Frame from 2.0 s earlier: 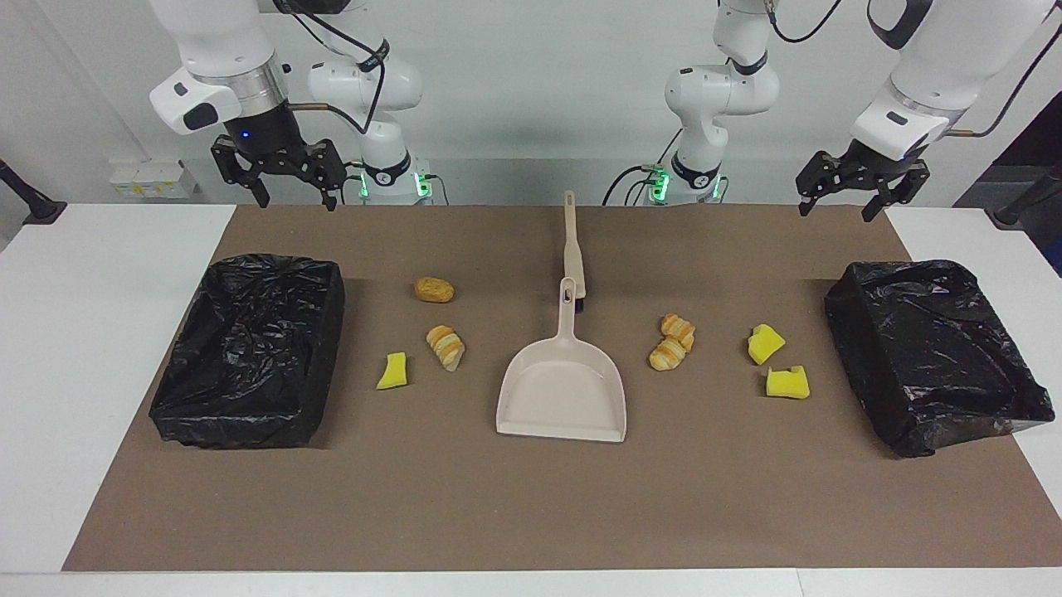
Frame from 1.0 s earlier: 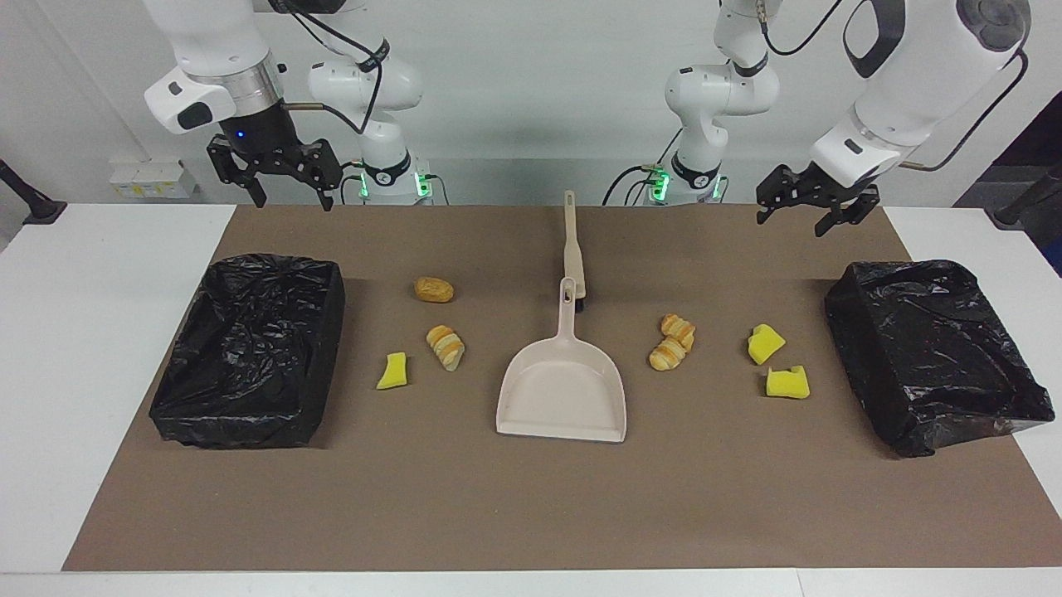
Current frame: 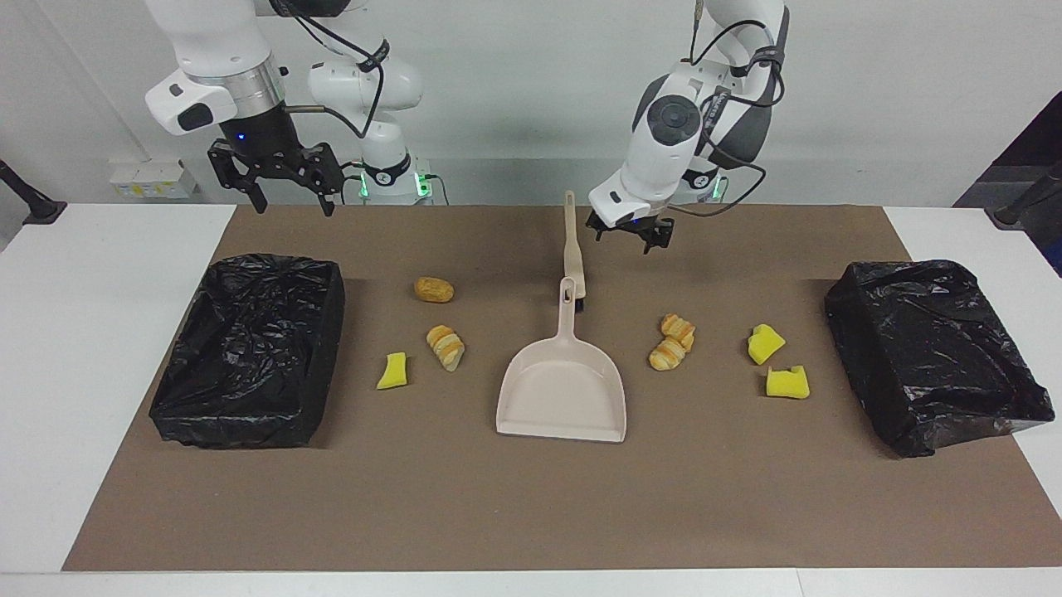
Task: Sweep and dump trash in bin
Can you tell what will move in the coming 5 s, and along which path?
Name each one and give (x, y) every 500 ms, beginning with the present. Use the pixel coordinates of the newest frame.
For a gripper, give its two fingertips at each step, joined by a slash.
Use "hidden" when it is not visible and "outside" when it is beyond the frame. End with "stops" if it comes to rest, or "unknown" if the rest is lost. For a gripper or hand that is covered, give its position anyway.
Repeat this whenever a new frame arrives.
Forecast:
beige dustpan: (563, 381) (563, 381) (563, 381) (563, 381) (563, 381) (563, 381) (563, 381) (565, 384) (575, 390) (582, 377) (572, 349)
beige hand brush: (573, 254) (573, 254) (573, 254) (573, 254) (576, 251) (592, 240) (628, 240) (681, 269) (746, 306) (821, 347) (812, 346)
robot's left gripper: (600, 239)/(643, 251) (569, 225)/(609, 234) (550, 224)/(585, 231) (554, 226)/(581, 229) (566, 226)/(576, 226) (585, 209)/(596, 209) (617, 205)/(628, 205) (671, 229)/(683, 229) (732, 264)/(745, 264) (803, 305)/(816, 305) (793, 310)/(805, 309)
robot's right gripper: (265, 209)/(328, 212) (314, 243)/(374, 245) (424, 279)/(479, 284) (521, 310)/(570, 315) (543, 325)/(588, 329) (541, 314)/(586, 318) (544, 309)/(586, 312) (557, 312)/(572, 313) (550, 317)/(565, 316) (524, 311)/(538, 305) (501, 302)/(510, 292)

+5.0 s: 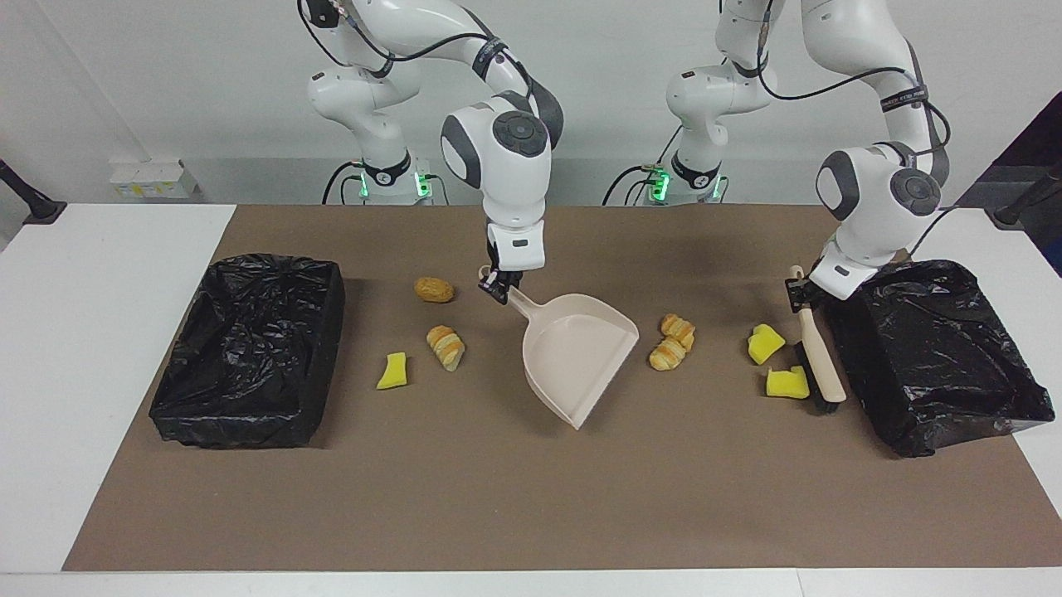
beige dustpan: (573, 350) (563, 338) (559, 338) (561, 338) (559, 339) (552, 340) (550, 343) (549, 341) (549, 339) (551, 341) (526, 341)
beige hand brush: (816, 347) (765, 345) (724, 342) (673, 333) (617, 319) (603, 313) (636, 312) (622, 304) (597, 303) (644, 329) (649, 319)
small striped croissant: (667, 353) (667, 353) (662, 355) (618, 350) (575, 337) (553, 333) (548, 334) (549, 332) (536, 337) (535, 341) (510, 339)
small golden croissant: (677, 328) (677, 328) (669, 327) (625, 314) (600, 309) (591, 310) (589, 313) (586, 311) (566, 310) (565, 313) (545, 313)
yellow and green sponge piece: (765, 343) (729, 342) (694, 337) (645, 325) (598, 319) (573, 313) (569, 320) (569, 318) (549, 317) (547, 319) (523, 319)
yellow sponge piece: (787, 383) (742, 381) (699, 375) (648, 365) (588, 356) (561, 355) (555, 358) (554, 354) (554, 357) (557, 361) (532, 360)
robot's left gripper: (796, 310)/(808, 310) (748, 309)/(759, 309) (709, 303)/(721, 304) (661, 295)/(673, 296) (598, 277)/(609, 278) (581, 272)/(592, 273) (611, 274)/(622, 273) (607, 270)/(617, 268) (572, 266)/(583, 265) (620, 293)/(630, 292) (637, 290)/(649, 289)
robot's right gripper: (502, 302)/(511, 291) (487, 310)/(493, 297) (488, 317)/(492, 305) (491, 323)/(494, 310) (491, 324)/(493, 311) (483, 329)/(485, 316) (475, 338)/(475, 325) (476, 337)/(477, 324) (475, 337)/(474, 324) (476, 340)/(476, 326) (461, 340)/(462, 327)

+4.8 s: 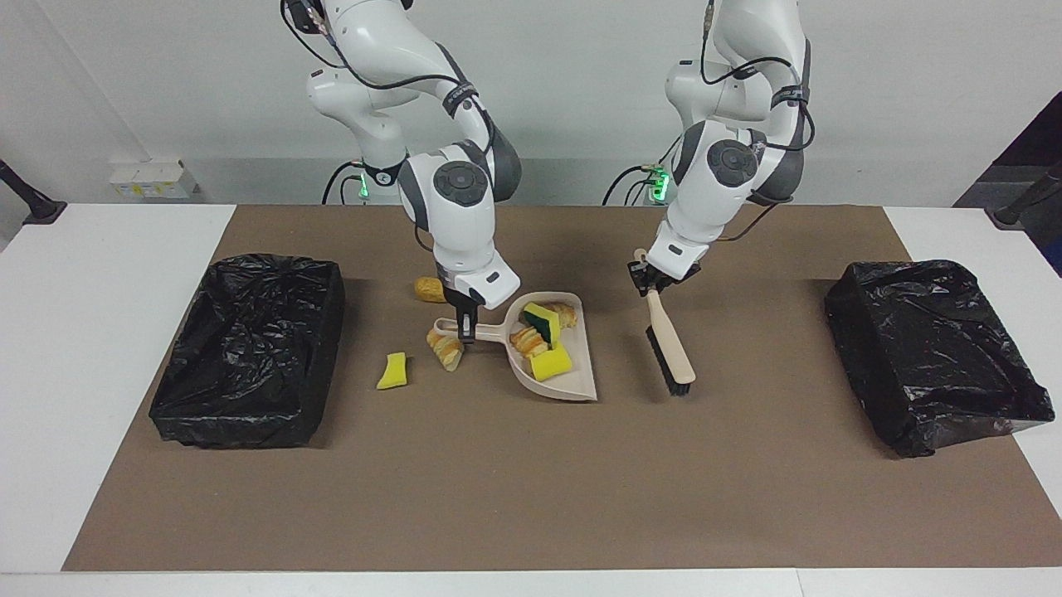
beige dustpan: (544, 343) (494, 338) (430, 329) (323, 299) (251, 297) (235, 312) (231, 314) (208, 301) (207, 291) (256, 314) (328, 354)
beige hand brush: (664, 333) (625, 293) (599, 259) stops
small striped croissant: (528, 342) (479, 335) (415, 324) (311, 293) (238, 288) (230, 304) (272, 326) (286, 338) (285, 340) hidden hidden
small golden croissant: (559, 315) (519, 309) (464, 300) (362, 268) (295, 269) (287, 288) (309, 291) (316, 290) (315, 290) hidden hidden
yellow and green sponge piece: (539, 322) (495, 314) (436, 304) (333, 273) (263, 271) (256, 287) (286, 305) (295, 313) (294, 315) hidden hidden
yellow sponge piece: (551, 362) (500, 357) (431, 349) (323, 317) (246, 315) (239, 333) (272, 351) (281, 360) (279, 362) hidden hidden
robot's left gripper: (643, 294)/(654, 293) (607, 266)/(618, 265) (581, 224)/(592, 223) (579, 226)/(589, 225) (573, 232)/(600, 230) (601, 275)/(638, 265) (630, 308)/(673, 300) (704, 323)/(752, 321) (777, 277)/(832, 281) stops
robot's right gripper: (468, 342)/(469, 329) (424, 336)/(426, 322) (335, 317)/(341, 303) (219, 285)/(227, 271) (134, 271)/(144, 258) (135, 273)/(146, 260) (140, 268)/(151, 254) (116, 246)/(128, 232) (100, 227)/(114, 214) (175, 238)/(190, 226) (270, 262)/(290, 256)

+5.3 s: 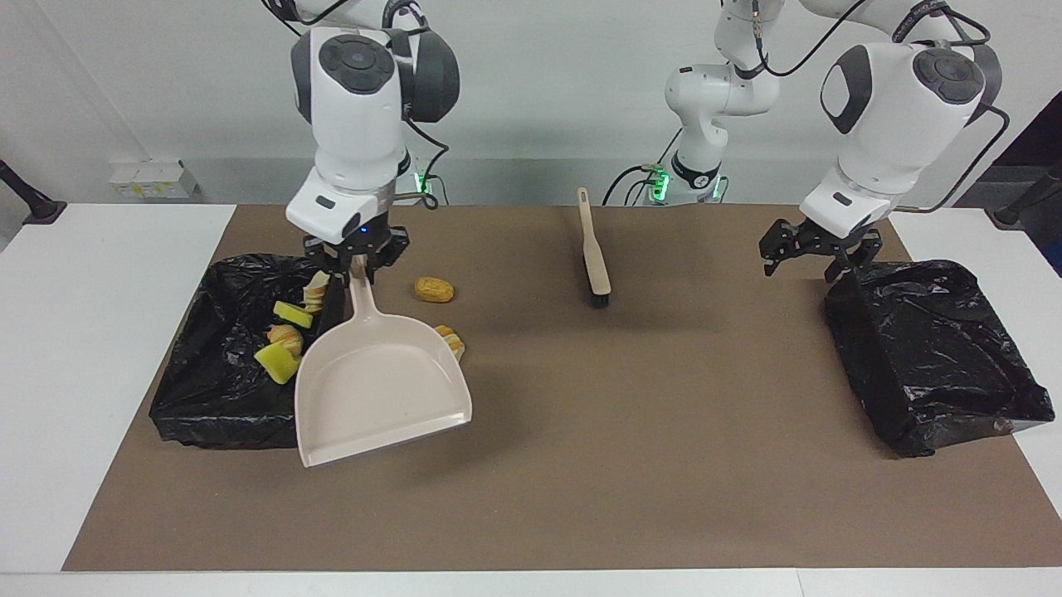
beige dustpan: (378, 381) (478, 403) (551, 408) (600, 401) (615, 394) stops
robot's left gripper: (771, 272)/(827, 278) (772, 273)/(827, 278) (771, 273)/(827, 279) (771, 273)/(827, 279) (771, 274)/(827, 279) (771, 276)/(827, 282) (770, 280)/(827, 286) (762, 293)/(818, 300) (694, 333)/(745, 345) (601, 326)/(647, 335) (575, 317)/(617, 323)
robot's right gripper: (344, 282)/(364, 279) (464, 309)/(482, 308) (536, 321)/(553, 320) (579, 322)/(595, 321) (598, 316)/(613, 315) (598, 315)/(613, 315) (596, 316)/(613, 316) (581, 316)/(617, 317) (515, 316)/(567, 320) (441, 300)/(496, 309) (427, 293)/(482, 303)

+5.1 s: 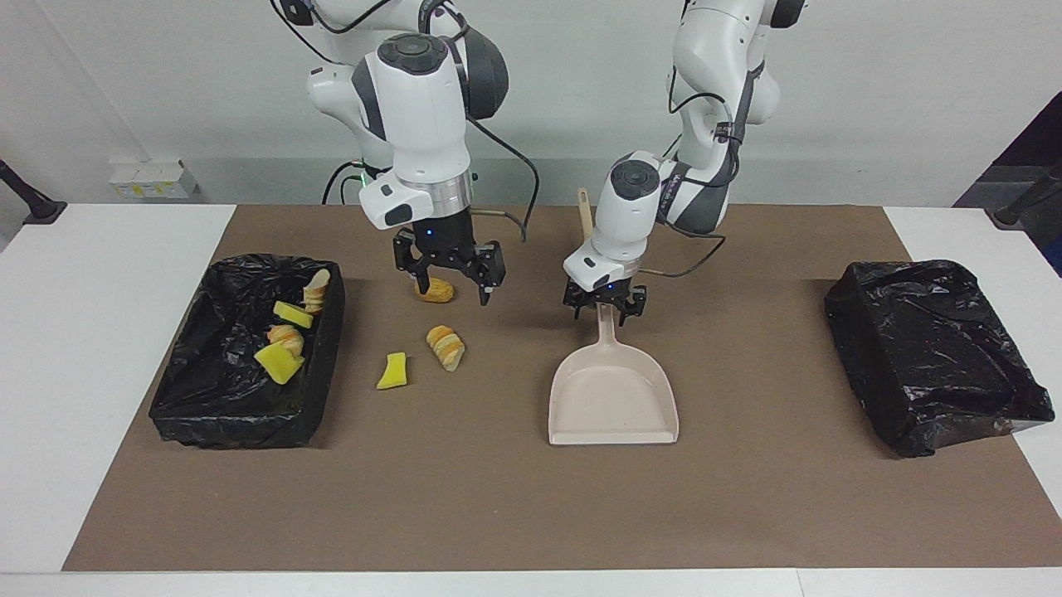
beige dustpan: (612, 390) (612, 390) (609, 395) (684, 430) (728, 441) (743, 425) (739, 405) (734, 396) (716, 390) (674, 380) (642, 369)
beige hand brush: (594, 255) (594, 255) (594, 255) (594, 255) (594, 255) (594, 255) (594, 255) (594, 255) (570, 253) (506, 252) (460, 258)
robot's left gripper: (577, 317)/(619, 324) (587, 315)/(614, 317) (599, 320)/(614, 321) (675, 346)/(692, 349) (750, 362)/(767, 369) (796, 360)/(811, 371) (811, 356)/(822, 369) (806, 355)/(816, 369) (803, 355)/(812, 369) (756, 352)/(762, 367) (711, 338)/(717, 352)
robot's right gripper: (427, 292)/(482, 302) (432, 290)/(487, 299) (460, 283)/(514, 290) (480, 277)/(533, 282) (528, 238)/(576, 236) (569, 212)/(610, 210) (567, 212)/(600, 209) (580, 211)/(590, 210) (573, 210)/(584, 210) (515, 198)/(527, 200) (445, 204)/(456, 210)

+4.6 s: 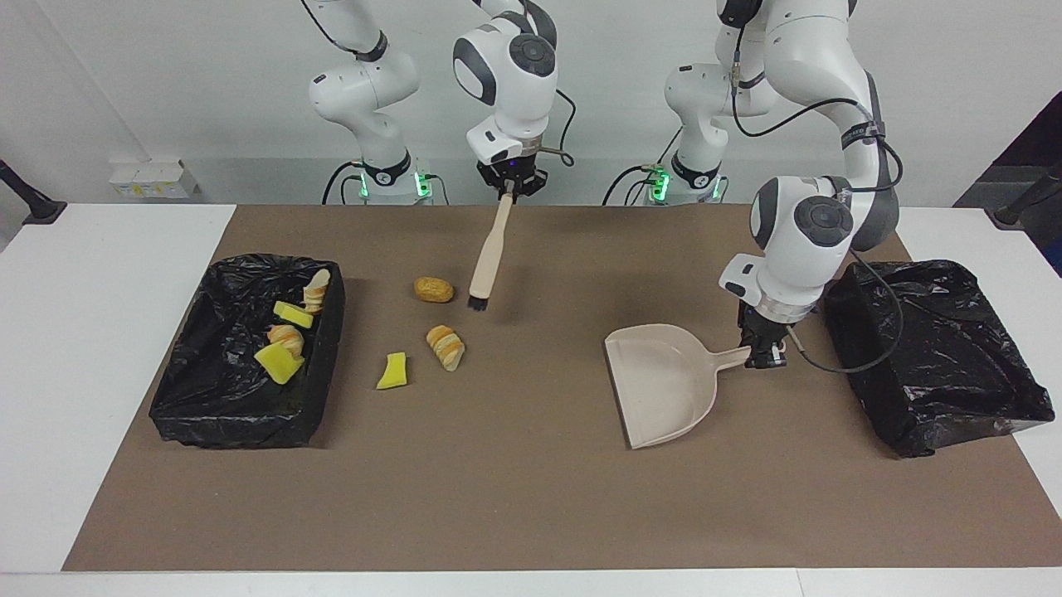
beige dustpan: (665, 380) (637, 367) (608, 353) (597, 344) (593, 337) (591, 336) (588, 339) (594, 339) (588, 327) (582, 316) (580, 309)
beige hand brush: (491, 250) (452, 260) (414, 270) (438, 299) (470, 319) (533, 309) (561, 287) (553, 281) (491, 277) (440, 276) (441, 280)
brown bread roll: (435, 290) (435, 290) (435, 290) (460, 299) (463, 302) stops
striped croissant: (445, 347) (445, 347) (445, 347) (450, 350) (486, 362) (564, 369) (584, 369) (591, 368) (584, 356) (577, 344) (575, 337)
robot's left gripper: (745, 351)/(751, 365) (705, 335)/(711, 348) (677, 320)/(682, 333) (667, 310)/(672, 323) (662, 304)/(667, 317) (659, 307)/(665, 319) (662, 313)/(668, 325) (666, 302)/(672, 315) (658, 293)/(663, 306) (649, 283)/(654, 295) (646, 274)/(651, 286)
robot's right gripper: (500, 198)/(512, 202) (440, 208)/(451, 214) (441, 228)/(452, 233) (468, 265)/(480, 268) (507, 275)/(518, 277) (553, 239)/(565, 239) (551, 223)/(564, 222) (534, 215)/(547, 215) (485, 213)/(497, 214) (435, 221)/(447, 223) (437, 226)/(448, 227)

